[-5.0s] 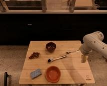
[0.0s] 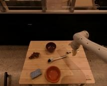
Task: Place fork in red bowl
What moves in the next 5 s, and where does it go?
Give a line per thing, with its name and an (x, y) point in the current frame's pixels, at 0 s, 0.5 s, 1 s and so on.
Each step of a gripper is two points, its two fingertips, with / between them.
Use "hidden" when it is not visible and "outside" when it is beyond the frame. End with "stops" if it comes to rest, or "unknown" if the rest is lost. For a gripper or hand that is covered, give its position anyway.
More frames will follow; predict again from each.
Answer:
robot's right gripper: (73, 54)/(69, 45) (72, 55)/(68, 45) (72, 55)/(68, 45) (71, 55)/(67, 46) (71, 56)/(67, 46) (70, 56)/(66, 47) (70, 57)/(66, 48) (70, 57)/(66, 48) (70, 57)/(66, 49) (70, 57)/(66, 49) (71, 57)/(67, 49)

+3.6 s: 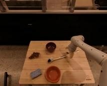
metal fork: (72, 52) (72, 52) (72, 52) (72, 52) (72, 52) (71, 51) (71, 51) (70, 51) (70, 50) (69, 50) (69, 50)
robot's right gripper: (70, 57)/(66, 48) (70, 57)/(66, 49) (70, 57)/(66, 49) (71, 57)/(68, 49) (73, 58)/(70, 49) (73, 58)/(70, 50) (72, 55)/(71, 51) (72, 53)/(71, 52) (72, 50)/(71, 50) (71, 49)/(71, 48) (70, 49)/(70, 48)

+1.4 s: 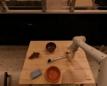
metal fork: (72, 52) (72, 52) (71, 51) (71, 51) (70, 51) (70, 50) (69, 50) (69, 50) (68, 49) (68, 49) (68, 49)
robot's right gripper: (71, 57)/(67, 49) (73, 58)/(69, 49) (73, 58)/(70, 50) (72, 56)/(71, 51) (72, 54)/(71, 52) (72, 50)/(71, 50) (71, 49)/(71, 49) (70, 49)/(70, 48) (69, 48)/(69, 48) (68, 48)/(68, 47) (67, 48)/(66, 48)

